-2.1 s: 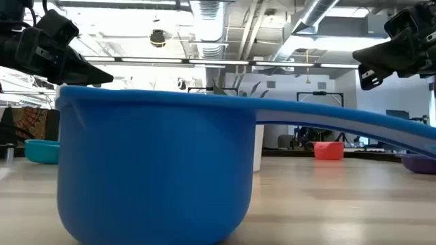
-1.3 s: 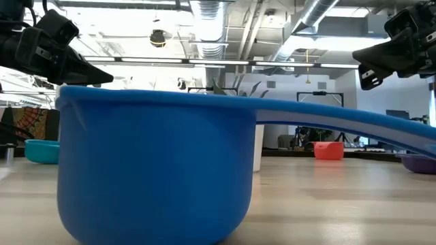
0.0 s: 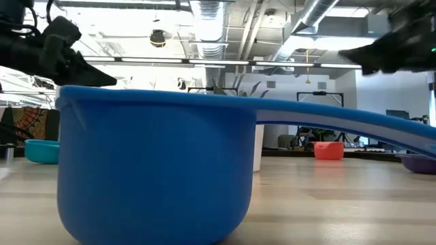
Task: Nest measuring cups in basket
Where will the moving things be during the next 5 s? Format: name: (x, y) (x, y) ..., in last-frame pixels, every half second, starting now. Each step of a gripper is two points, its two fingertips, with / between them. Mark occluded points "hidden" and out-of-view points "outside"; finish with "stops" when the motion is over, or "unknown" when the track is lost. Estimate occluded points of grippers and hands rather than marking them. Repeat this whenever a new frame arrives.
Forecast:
robot's left gripper: (117, 80)/(117, 80) (117, 90)/(117, 90) (109, 87)/(109, 87) (114, 90)/(114, 90) (125, 80)/(125, 75) (127, 68)/(127, 62) (138, 64)/(136, 57) (213, 55)/(215, 50) (306, 65)/(312, 57) (391, 85)/(406, 74) outside
robot's right gripper: (337, 56)/(336, 57) (333, 81)/(333, 82) (338, 126)/(343, 129) (324, 112)/(333, 117) (352, 99)/(354, 106) (418, 111)/(417, 116) (418, 103)/(420, 107) outside outside outside outside

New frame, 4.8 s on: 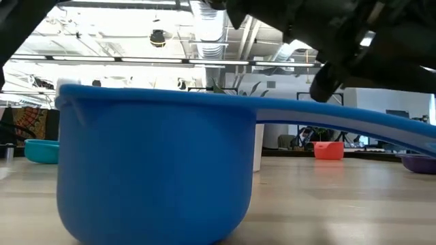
orange measuring cup: hidden hidden hidden hidden (435, 151) (411, 154) (355, 144) (299, 135) (287, 137) (289, 145) (282, 148)
robot's left gripper: outside outside outside outside outside (397, 126)/(397, 126) (346, 92)/(346, 92) (288, 116)/(288, 116) (281, 125)/(281, 125) (280, 144)/(280, 144) (276, 148)/(278, 147)
robot's right gripper: outside outside outside outside outside outside outside (422, 100)/(429, 101) (372, 101)/(380, 103) (361, 102)/(369, 103) (358, 102)/(366, 103)

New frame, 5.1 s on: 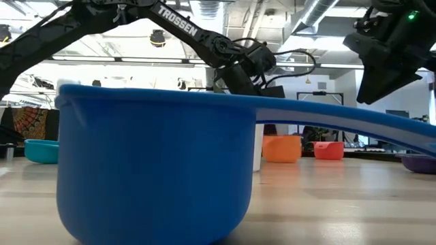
robot's left gripper: (275, 145)/(278, 145) (280, 133)/(285, 132) (298, 103)/(304, 100) (286, 84)/(289, 77) (265, 73)/(268, 65) (278, 80)/(282, 75) (297, 96)/(304, 92) (310, 131)/(320, 129) (304, 137)/(314, 135) (289, 93)/(293, 91) (240, 84)/(244, 82)
robot's right gripper: (358, 101)/(366, 102) (361, 94)/(368, 95) (371, 89)/(379, 88) (357, 90)/(364, 91) (347, 95)/(354, 95) (342, 96)/(349, 96) (347, 95)/(355, 95) (357, 106)/(365, 107) (347, 110)/(355, 112) (339, 131)/(350, 132) (333, 142)/(343, 143)

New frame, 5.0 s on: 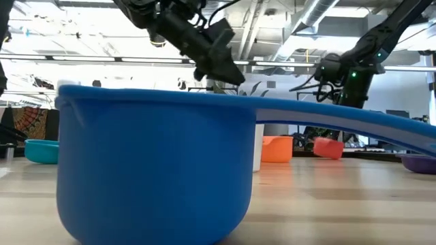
red measuring cup: (328, 148) (330, 150) (326, 150) (316, 117) (306, 84) (298, 53) (301, 31) (296, 27) (293, 31) (280, 79) (291, 108)
robot's left gripper: (240, 84)/(244, 82) (235, 90)/(239, 87) (234, 91)/(237, 89) (247, 69)/(251, 66) (266, 42)/(269, 40) (281, 39)/(286, 37) (283, 44)/(289, 34) (296, 41)/(300, 32) (294, 50)/(294, 49) (278, 78)/(278, 78) (297, 97)/(297, 97)
robot's right gripper: (333, 142)/(343, 143) (337, 145)/(343, 145) (336, 148)/(337, 148) (318, 100)/(318, 100) (314, 58)/(315, 58) (306, 43)/(307, 43) (314, 24)/(315, 25) (308, 28)/(309, 29) (306, 27)/(309, 29) (312, 16)/(322, 22) (312, 11)/(324, 18)

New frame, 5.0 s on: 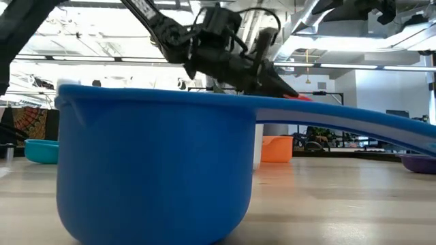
red measuring cup: (291, 108) (287, 114) (282, 112) (278, 110) (275, 111) (271, 113) (275, 116) (278, 120) (280, 126) (279, 140) (278, 144)
white basket: (208, 139) (228, 139) (231, 139) hidden hidden hidden hidden hidden hidden hidden hidden
robot's left gripper: (297, 97)/(297, 97) (288, 106)/(288, 106) (297, 108)/(297, 108) (255, 91)/(255, 91) (290, 75)/(290, 75) (281, 100)/(281, 100) (267, 102)/(267, 102) (280, 115)/(280, 115) (281, 113)/(282, 112) (275, 109)/(288, 95) (232, 61)/(239, 55)
robot's right gripper: (312, 11)/(324, 18) (313, 11)/(325, 17) (314, 10)/(325, 17) (315, 6)/(326, 14) (315, 5)/(326, 13) (316, 6)/(326, 13) (316, 6)/(326, 13) (316, 6)/(326, 13) (316, 5)/(327, 12) (316, 5)/(327, 12) (321, 7)/(330, 16)

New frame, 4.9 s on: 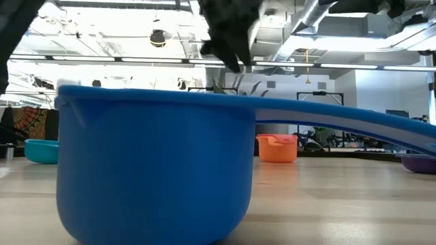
blue measuring cup: (170, 161) (170, 161) (170, 161) (170, 161) (170, 161) (170, 161) (170, 161) (170, 161) (170, 161) (170, 161) (162, 155)
robot's left gripper: (240, 72)/(248, 65) (197, 77)/(202, 74) (149, 95)/(151, 94) (137, 109)/(140, 109) (135, 110)/(138, 110) (135, 108)/(139, 108) (146, 108)/(150, 107) (179, 47)/(178, 38) (213, 65)/(210, 54) (177, 90)/(170, 74) (158, 120)/(137, 84)
robot's right gripper: (319, 2)/(330, 10) (309, 78)/(314, 82) (309, 148)/(309, 149) (288, 145)/(288, 146) (288, 145)/(289, 145) (282, 131)/(283, 132) (287, 95)/(288, 98) (292, 96)/(294, 100) (296, 63)/(296, 69) (297, 53)/(296, 59) (298, 54)/(297, 60)

